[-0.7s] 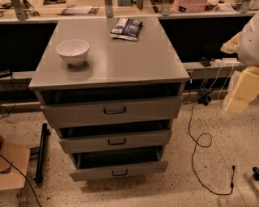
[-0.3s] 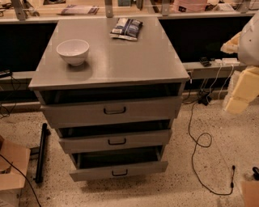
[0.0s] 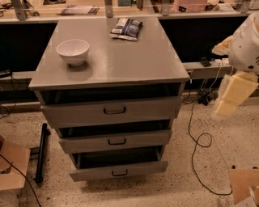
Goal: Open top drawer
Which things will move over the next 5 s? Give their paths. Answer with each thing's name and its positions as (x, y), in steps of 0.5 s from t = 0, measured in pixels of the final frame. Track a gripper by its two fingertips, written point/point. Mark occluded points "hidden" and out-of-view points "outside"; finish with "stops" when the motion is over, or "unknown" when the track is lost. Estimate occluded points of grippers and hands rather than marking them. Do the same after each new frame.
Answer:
grey drawer with black handle: (112, 105) (112, 105) (112, 105) (112, 105) (112, 105) (112, 105) (112, 105) (112, 105) (112, 109) (112, 112) (113, 113)
robot gripper with yellow fingers: (213, 51)/(217, 117) (193, 62)/(193, 124) (177, 71)/(176, 128) (163, 79)/(162, 131) (149, 89)/(147, 134) (146, 92)/(143, 133) (142, 94)/(138, 128) (138, 97)/(136, 118) (137, 103)/(137, 116) (137, 109)/(138, 120) (138, 109)/(137, 124)

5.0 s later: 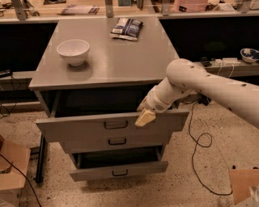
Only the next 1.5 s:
grey drawer with black handle: (113, 113) (113, 114) (113, 122) (114, 134)
robot gripper with yellow fingers: (138, 109)/(137, 124) (144, 109)/(142, 141) (148, 124)/(147, 152) (150, 145)/(151, 161)

